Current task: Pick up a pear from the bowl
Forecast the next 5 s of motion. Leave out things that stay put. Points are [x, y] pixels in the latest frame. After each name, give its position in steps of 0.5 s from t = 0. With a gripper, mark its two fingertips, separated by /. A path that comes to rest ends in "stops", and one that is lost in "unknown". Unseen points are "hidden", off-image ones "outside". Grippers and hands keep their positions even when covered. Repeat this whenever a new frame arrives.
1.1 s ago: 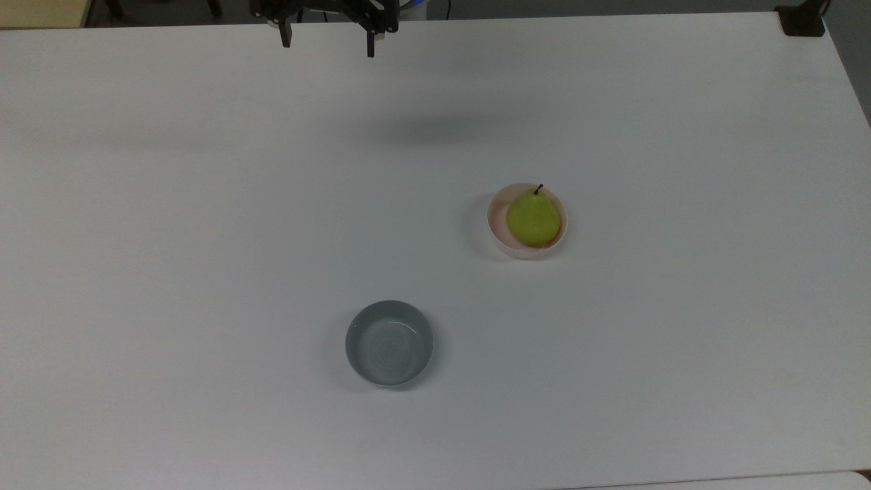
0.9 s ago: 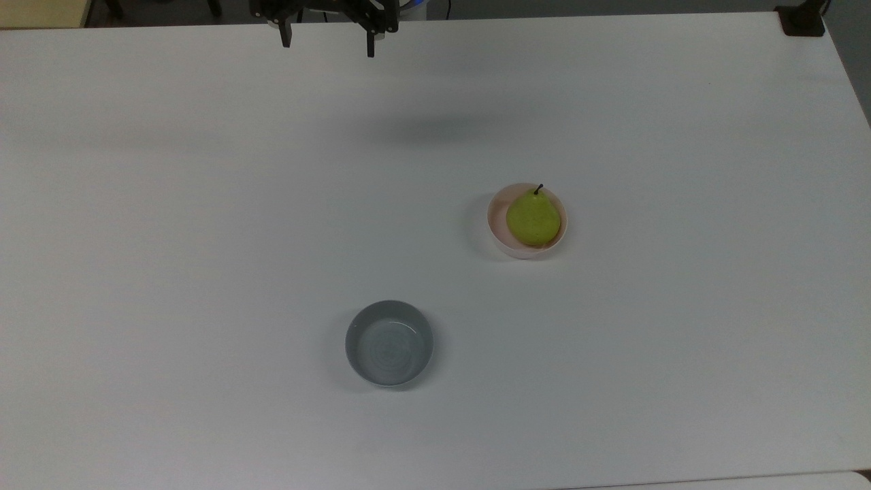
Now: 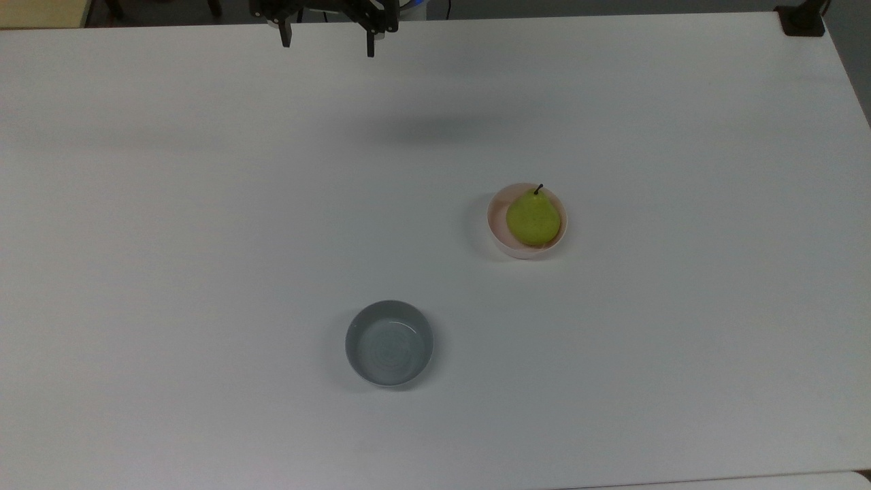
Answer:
gripper: [293, 42]/[369, 52] [296, 42]/[372, 51] [357, 45]/[433, 47] [464, 93]/[533, 84] [500, 163]/[561, 151] [502, 196]/[560, 185] [503, 209]/[559, 197] [503, 217]/[554, 206] [504, 221]/[554, 210] stops

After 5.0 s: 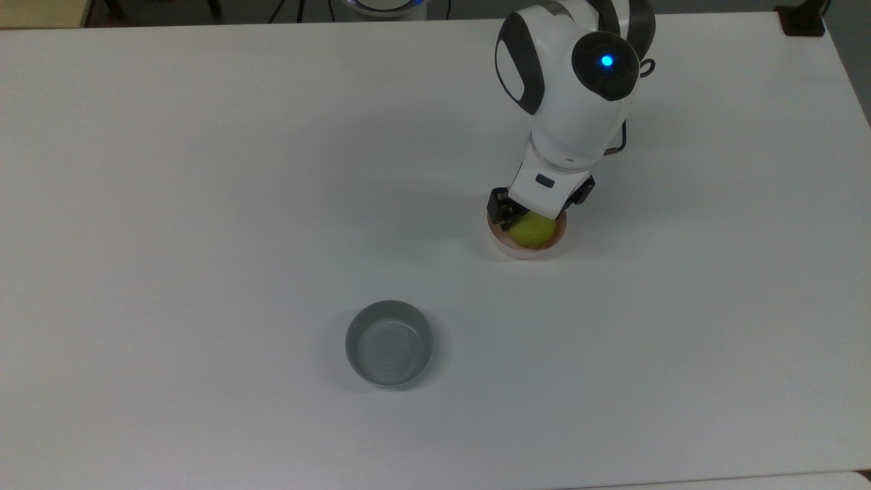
green pear: [531, 219] [534, 213] [520, 193] [431, 187] [315, 192] [304, 209] [313, 230] stops
gripper: [508, 226]/[552, 216] [509, 223]/[555, 212] [510, 195]/[559, 185] [411, 190]/[465, 185] [273, 190]/[329, 186] [284, 222]/[335, 217] [287, 232]/[336, 227] [274, 222]/[336, 217] [278, 111]/[353, 110] [297, 46]/[374, 51] [297, 48]/[374, 54]

